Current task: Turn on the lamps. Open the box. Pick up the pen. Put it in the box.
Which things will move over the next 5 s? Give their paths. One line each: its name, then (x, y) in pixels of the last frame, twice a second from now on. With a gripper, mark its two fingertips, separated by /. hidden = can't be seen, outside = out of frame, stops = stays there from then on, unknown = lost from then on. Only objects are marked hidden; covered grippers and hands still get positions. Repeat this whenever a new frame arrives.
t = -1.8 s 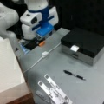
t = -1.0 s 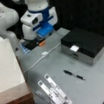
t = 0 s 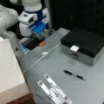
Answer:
gripper: (33, 39)/(42, 32) (33, 39)/(42, 32) (33, 40)/(41, 33) (33, 40)/(41, 34) (36, 41)/(39, 39) (38, 43)/(38, 43) (41, 46)/(41, 46) (42, 48)/(42, 48) (43, 50)/(43, 50) (44, 52)/(44, 52) (44, 52)/(44, 52)

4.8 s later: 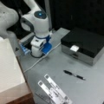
gripper: (44, 52)/(44, 52) (43, 53)/(43, 53) (43, 55)/(43, 54) (45, 55)/(45, 55) (44, 54)/(44, 54) (42, 49)/(42, 49) (41, 47)/(41, 47) (41, 44)/(41, 44) (41, 43)/(43, 42) (39, 45)/(47, 38) (40, 45)/(49, 38)

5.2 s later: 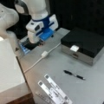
gripper: (42, 45)/(51, 38) (49, 44)/(57, 35) (56, 46)/(63, 36) (61, 49)/(68, 37) (64, 53)/(71, 42) (66, 57)/(72, 45) (68, 55)/(74, 44) (70, 54)/(75, 43) (71, 53)/(76, 42) (72, 53)/(77, 41) (73, 54)/(78, 42)

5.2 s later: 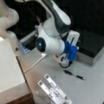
black hinged box lid with white tab: (84, 40) (84, 40) (84, 39) (85, 38) (86, 36) (86, 34) (87, 31) (88, 29) (90, 26) (93, 23) (94, 22)
gripper: (73, 54)/(78, 43) (75, 51)/(77, 45) (76, 48)/(77, 47) (76, 47)/(77, 45) (75, 40)/(76, 38) (76, 38)/(76, 36) (78, 32)/(78, 30) (79, 29)/(80, 27) (83, 25)/(83, 23) (91, 13)/(92, 11) (93, 10)/(94, 8)

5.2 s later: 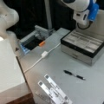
gripper: (93, 10)/(93, 8) (89, 16)/(92, 7) (87, 17)/(93, 4) (87, 16)/(92, 3) (82, 17)/(88, 4) (79, 22)/(84, 9) (77, 27)/(82, 14) (74, 32)/(80, 20) (72, 38)/(77, 28) (68, 48)/(73, 39) (69, 54)/(73, 45)

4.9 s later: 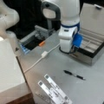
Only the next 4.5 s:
gripper: (69, 53)/(73, 44) (72, 60)/(73, 51) (71, 68)/(69, 58) (72, 74)/(69, 64) (73, 76)/(70, 66) (74, 79)/(71, 69) (75, 80)/(71, 70) (75, 79)/(72, 71) (74, 75)/(73, 73) (74, 75)/(74, 73)

